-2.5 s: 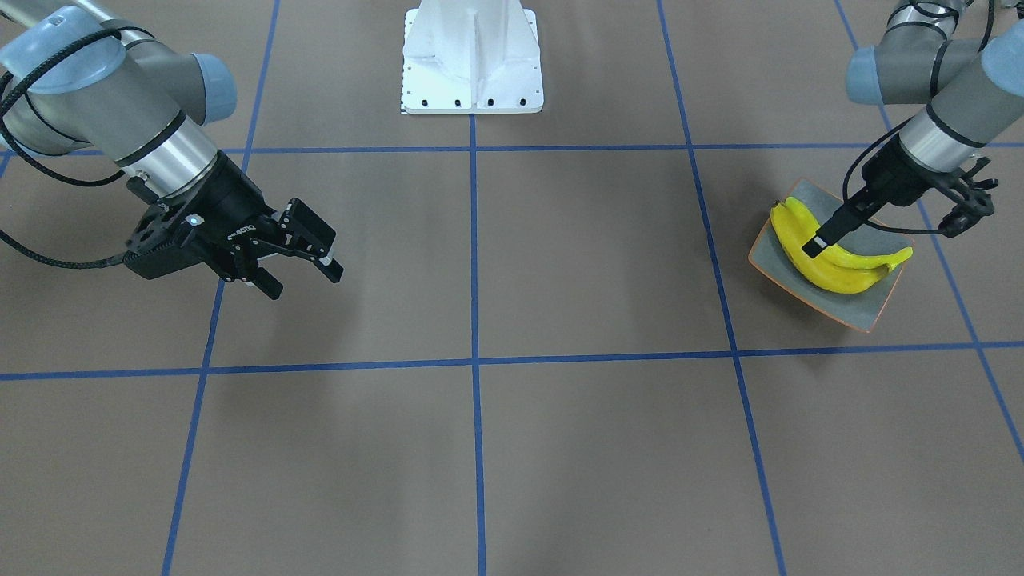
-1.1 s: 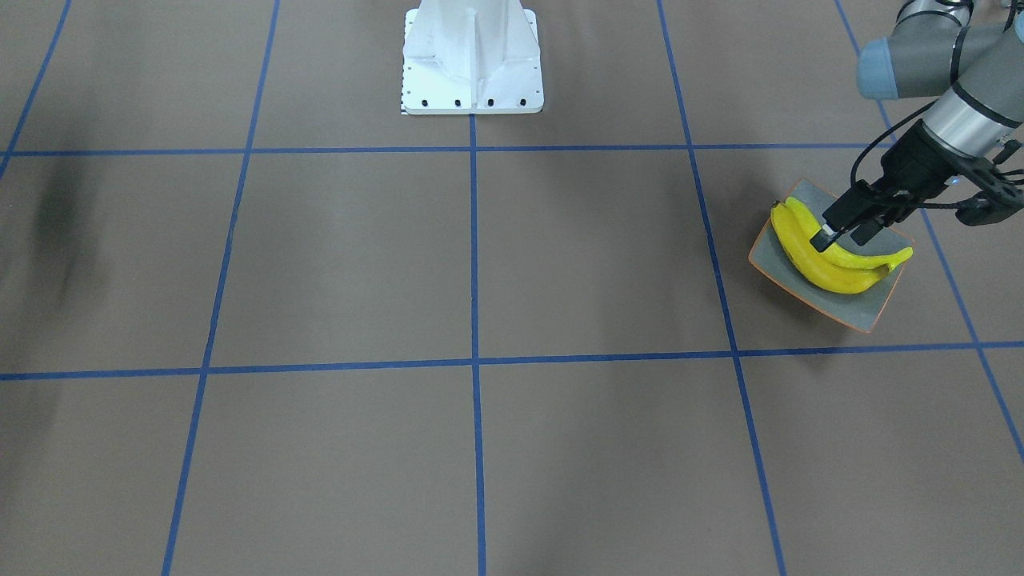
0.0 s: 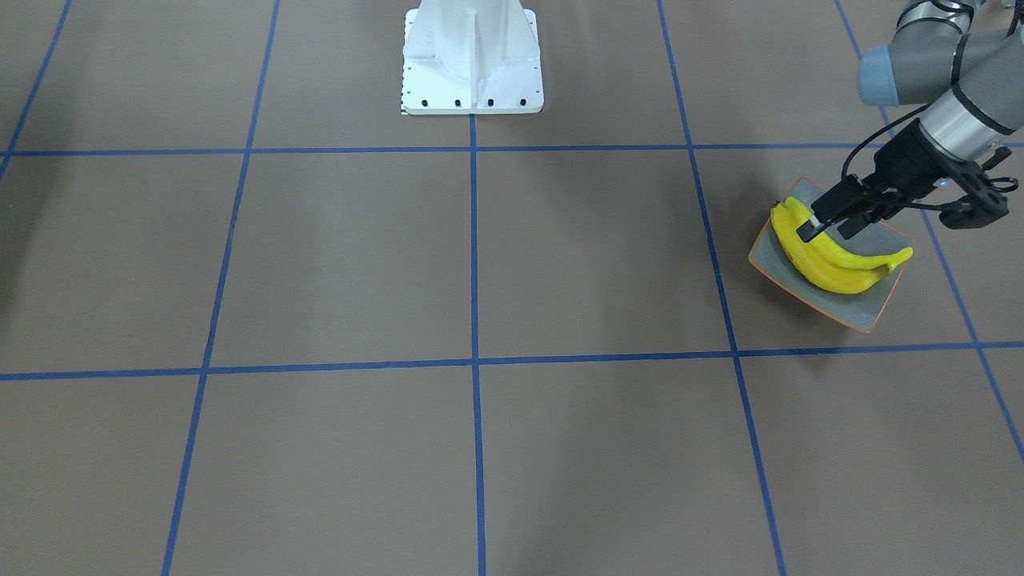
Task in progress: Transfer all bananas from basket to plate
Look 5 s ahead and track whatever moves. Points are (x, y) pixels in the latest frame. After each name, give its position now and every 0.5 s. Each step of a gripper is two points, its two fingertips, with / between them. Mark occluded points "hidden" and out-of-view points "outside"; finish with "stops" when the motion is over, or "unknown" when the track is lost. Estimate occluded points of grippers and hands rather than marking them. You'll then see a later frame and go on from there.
robot's left gripper: (839, 236)/(801, 238) (840, 236)/(802, 237) (840, 236)/(801, 237) (840, 236)/(801, 237) (840, 235)/(802, 237) (840, 235)/(801, 236) (839, 234)/(801, 235) (839, 233)/(801, 233) (834, 235)/(795, 236) (808, 254)/(772, 259) (750, 257)/(714, 264)
robot's right gripper: outside outside outside outside outside outside outside outside outside outside (64, 352)/(23, 351)

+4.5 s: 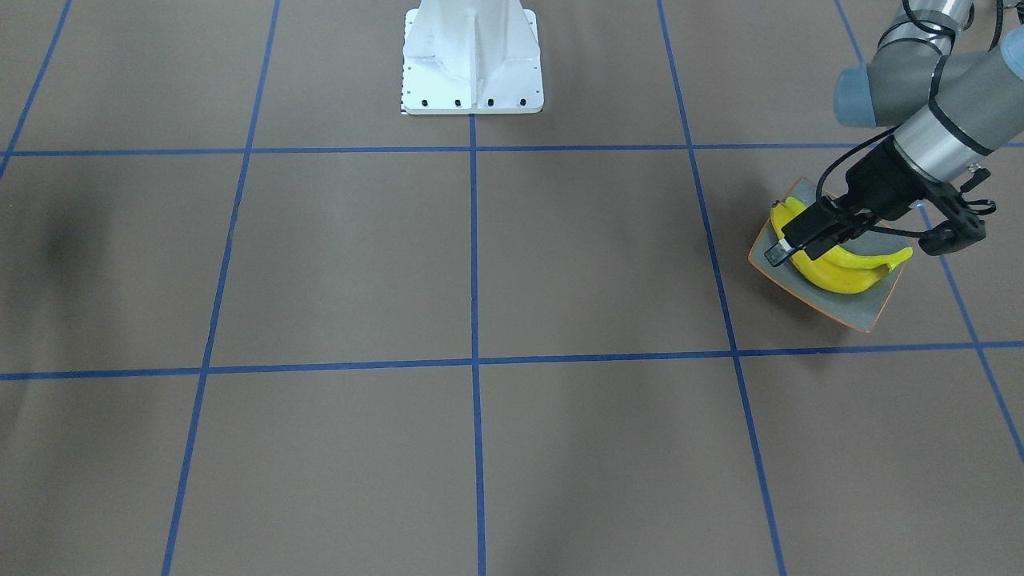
short yellow banana: hidden hidden (261, 334) (318, 302) (390, 260) (460, 220) (477, 194) (482, 187) (485, 181) stops
robot's left gripper: (806, 256)/(770, 261) (740, 255)/(704, 262) (679, 240)/(641, 247) (613, 215)/(570, 215) (560, 182)/(513, 165) (525, 163)/(478, 135) (517, 160)/(471, 124) (510, 156)/(465, 115) (504, 155)/(460, 114) (498, 156)/(458, 120) (483, 150)/(463, 132)
robot's right gripper: outside (84, 353)/(45, 351) (243, 335)/(211, 337) (362, 293)/(334, 301) (421, 258)/(395, 273) (463, 212)/(440, 232) (480, 184)/(458, 205) (481, 179)/(459, 199) (487, 171)/(465, 191) (489, 162)/(467, 183) (489, 160)/(467, 181)

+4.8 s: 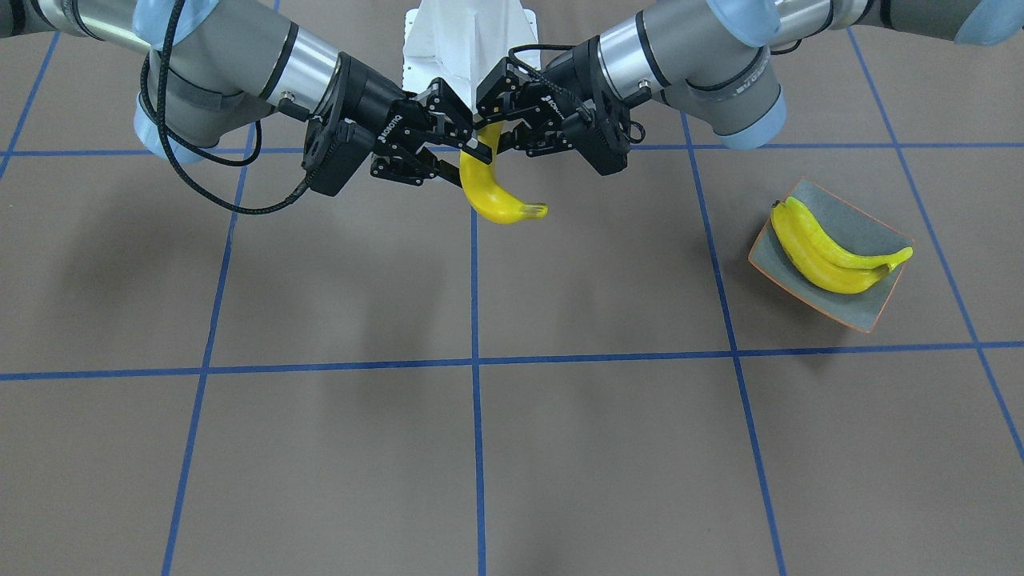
short yellow banana: (486, 174) (501, 179) (522, 184) (645, 200) (767, 217) (815, 239) (815, 251) (820, 251) stops
robot's left gripper: (487, 152)/(461, 129) (484, 149)/(464, 131) (518, 159)/(499, 144) (657, 191)/(642, 187) (772, 205)/(760, 209) (785, 231)/(774, 238) (786, 242)/(775, 250) (793, 246)/(781, 254) (798, 246)/(784, 256) (824, 238)/(799, 256) (847, 243)/(825, 257)
robot's right gripper: (489, 160)/(467, 181) (492, 153)/(461, 183) (468, 152)/(425, 197) (405, 208)/(363, 242) (356, 244)/(315, 269) (339, 240)/(299, 265) (336, 238)/(296, 262) (336, 236)/(296, 261) (338, 225)/(299, 252) (335, 225)/(296, 252) (277, 248)/(237, 269)

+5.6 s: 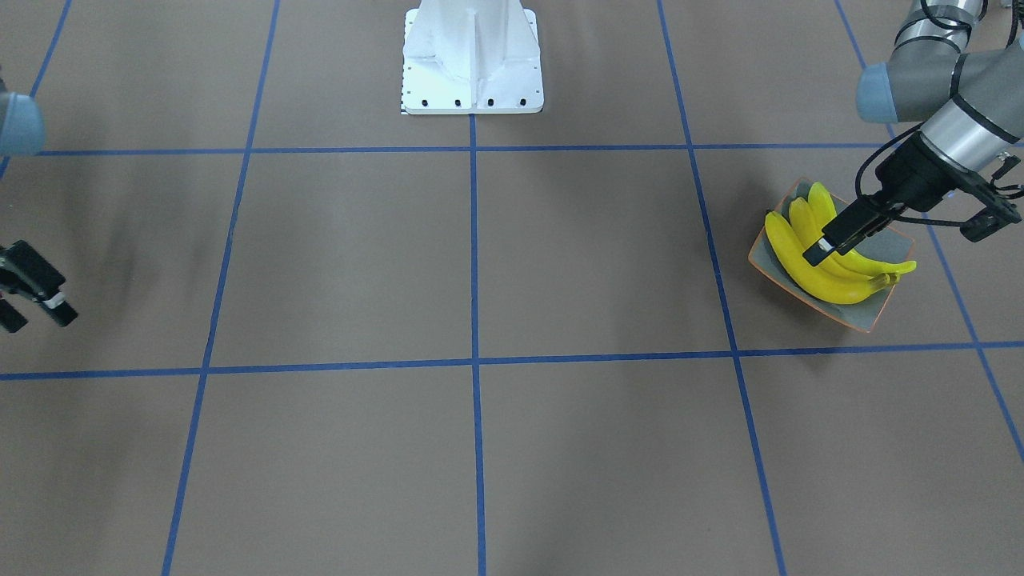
robot's left gripper: (835, 253)/(807, 261) (848, 260)/(814, 264) (920, 287)/(876, 287) (938, 287)/(892, 286) (943, 282)/(896, 280) stops
robot's right gripper: (73, 322)/(26, 328) outside outside outside outside outside outside outside outside outside outside

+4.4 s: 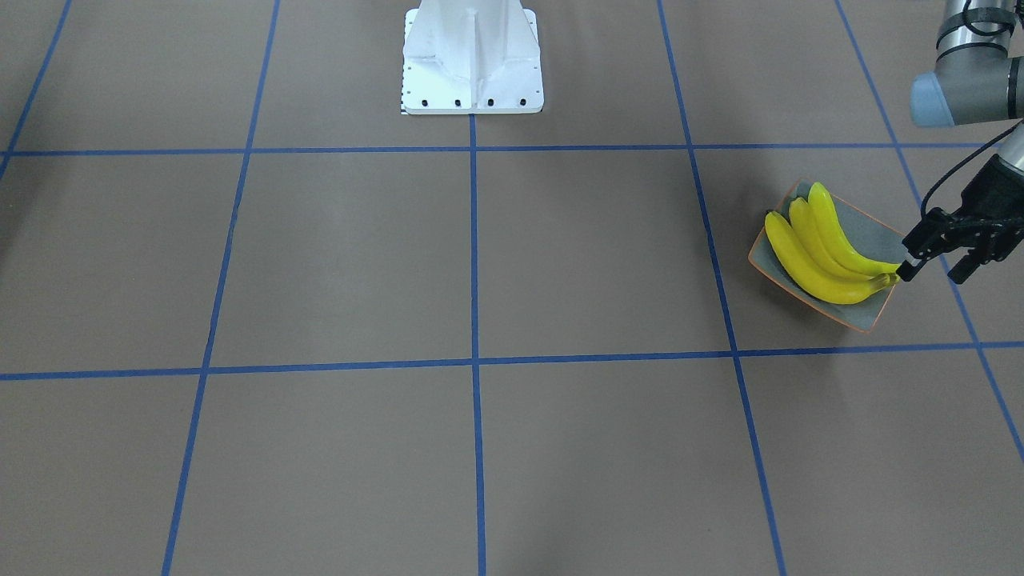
large yellow banana: hidden hidden hidden hidden hidden hidden (224, 338) (295, 293) (370, 245) (417, 201) (428, 161)
robot's left gripper: (951, 282)/(902, 279) (951, 281)/(902, 278) (948, 280)/(899, 277) (926, 287)/(883, 286) (865, 308)/(827, 313) (756, 309)/(720, 320) (645, 281)/(609, 296) (571, 232)/(532, 243) (534, 185)/(493, 190) (522, 154)/(479, 150) (510, 120)/(470, 102)
robot's right gripper: outside outside outside outside outside (84, 351)/(63, 340) (229, 338)/(211, 331) (332, 294)/(317, 293) (400, 230)/(387, 241) (425, 176)/(417, 191) (428, 132)/(426, 150)

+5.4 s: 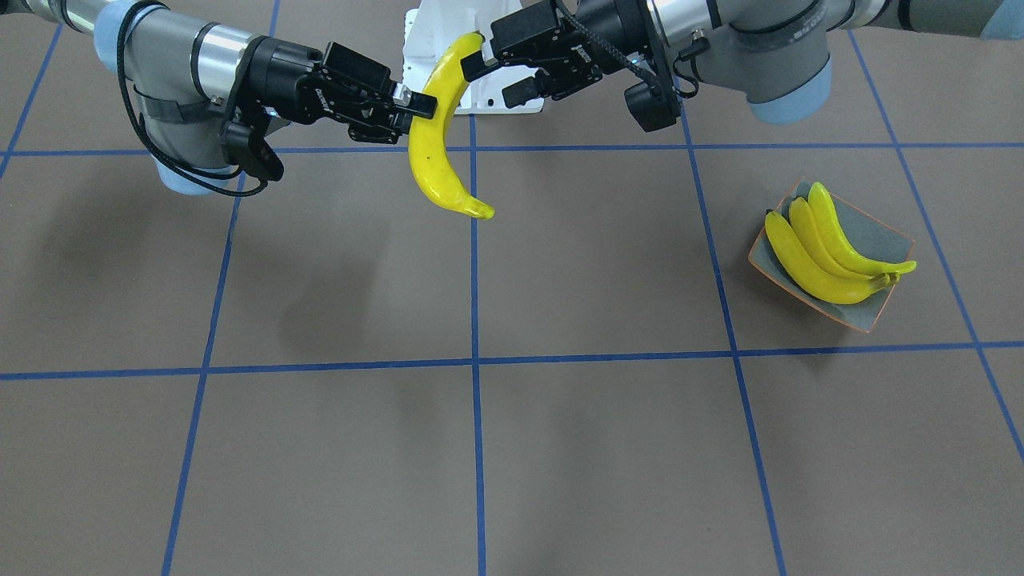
large yellow banana: (437, 131) (445, 117) (453, 102) (459, 91) (459, 89) (459, 87) (486, 105) (522, 129) (655, 191) (760, 204) (827, 213)
robot's left gripper: (503, 102)/(465, 75) (498, 95)/(461, 65) (494, 78)/(459, 46) (483, 61)/(448, 26) (475, 51)/(443, 18) (461, 43)/(442, 24) (462, 41)/(445, 24) (500, 78)/(487, 65) (657, 165)/(651, 163) (759, 177)/(754, 178) (815, 192)/(806, 193)
robot's right gripper: (436, 112)/(438, 132) (446, 80)/(453, 103) (453, 64)/(462, 88) (451, 59)/(461, 83) (452, 57)/(462, 81) (451, 56)/(461, 80) (432, 39)/(455, 90) (393, 61)/(418, 115) (357, 141)/(368, 188) (327, 209)/(320, 249) (273, 252)/(252, 286)

